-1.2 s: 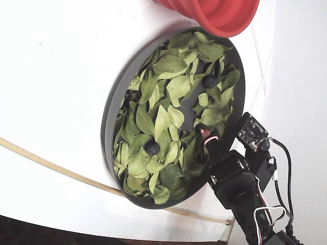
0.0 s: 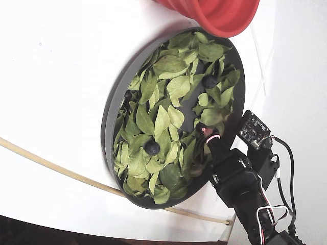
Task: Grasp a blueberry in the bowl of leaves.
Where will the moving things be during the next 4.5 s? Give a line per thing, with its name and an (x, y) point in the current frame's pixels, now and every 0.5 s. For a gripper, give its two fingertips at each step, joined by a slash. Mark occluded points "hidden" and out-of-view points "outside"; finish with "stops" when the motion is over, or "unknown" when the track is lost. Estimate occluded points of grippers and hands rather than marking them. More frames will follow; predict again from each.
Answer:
broad green leaf: (211, 117) (212, 116) (212, 116) (212, 116) (212, 115) (214, 114) stops
black gripper with pink tips: (203, 130)/(207, 134) (210, 127)/(212, 134) (206, 123)/(209, 134) (205, 120)/(207, 134) (200, 117)/(202, 132) (197, 115)/(199, 130) (196, 114)/(198, 129) (197, 115)/(198, 128) (196, 116)/(198, 128) (195, 118)/(198, 128)

